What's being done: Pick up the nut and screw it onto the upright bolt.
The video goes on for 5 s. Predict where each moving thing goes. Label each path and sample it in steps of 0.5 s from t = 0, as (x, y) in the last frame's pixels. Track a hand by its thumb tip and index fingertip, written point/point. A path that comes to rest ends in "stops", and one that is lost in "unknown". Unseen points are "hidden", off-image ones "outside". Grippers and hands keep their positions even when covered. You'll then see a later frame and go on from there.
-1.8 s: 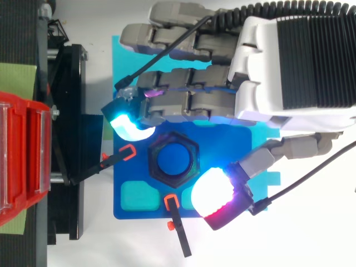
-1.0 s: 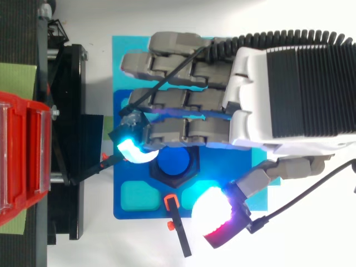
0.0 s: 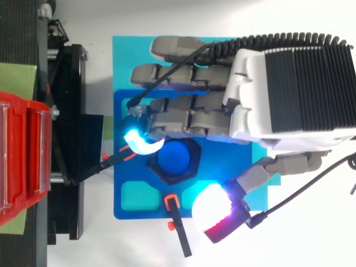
five-fingered robot hand: (207, 214)/(140, 144) (209, 196)/(167, 123) (210, 183)/(186, 122) (214, 178)/(179, 113) (213, 191)/(143, 111) (207, 207)/(133, 136) (208, 203)/(147, 136) (210, 194)/(167, 131) (212, 186)/(187, 125) (213, 186)/(173, 117) (213, 189)/(149, 108)

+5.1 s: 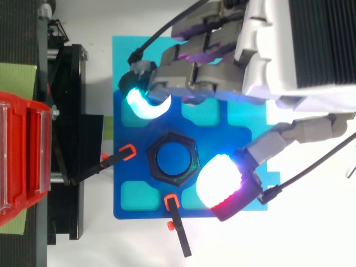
five-fingered robot hand: (214, 189)/(145, 106) (212, 198)/(144, 119) (211, 207)/(143, 133) (212, 206)/(153, 135) (214, 198)/(168, 131) (216, 190)/(184, 127) (216, 192)/(170, 124) (214, 200)/(136, 122) (213, 204)/(135, 127) (214, 206)/(143, 132) (215, 218)/(146, 144)

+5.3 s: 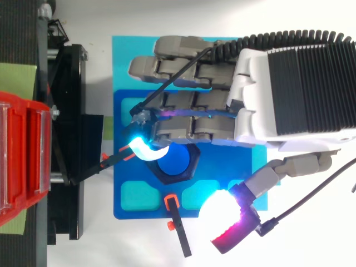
five-fingered robot hand: (215, 223)/(146, 149) (215, 211)/(149, 137) (219, 189)/(162, 113) (220, 186)/(164, 106) (218, 225)/(144, 138) (217, 215)/(146, 135) (217, 217)/(148, 138) (218, 216)/(152, 138) (220, 198)/(172, 125) (218, 175)/(204, 121) (220, 187)/(153, 109)

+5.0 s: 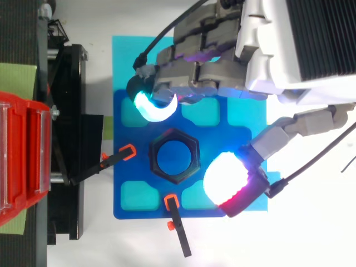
five-fingered robot hand: (220, 187)/(153, 109) (217, 214)/(135, 136) (213, 213)/(134, 139) (211, 212)/(138, 141) (212, 206)/(150, 134) (216, 187)/(180, 122) (218, 184)/(169, 112) (206, 195)/(128, 117) (204, 193)/(127, 131) (209, 190)/(138, 134) (211, 182)/(147, 124)

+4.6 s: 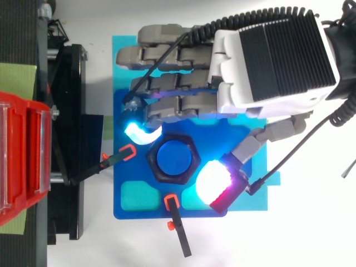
five-fingered robot hand: (210, 190)/(141, 134) (211, 181)/(149, 121) (212, 172)/(157, 109) (213, 174)/(158, 107) (211, 192)/(148, 122) (210, 206)/(143, 133) (210, 200)/(159, 128) (208, 201)/(166, 128) (206, 210)/(146, 132) (207, 216)/(127, 139) (207, 217)/(125, 149)

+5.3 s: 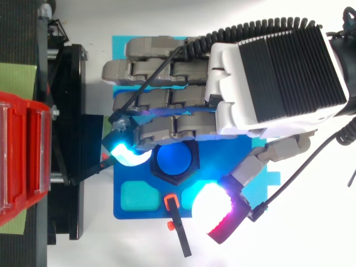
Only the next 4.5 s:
five-fingered robot hand: (207, 216)/(127, 155) (208, 216)/(131, 155) (209, 207)/(140, 141) (210, 199)/(154, 130) (212, 193)/(178, 125) (216, 195)/(151, 123) (218, 198)/(144, 126) (215, 209)/(133, 136) (211, 220)/(126, 146) (213, 229)/(132, 160)

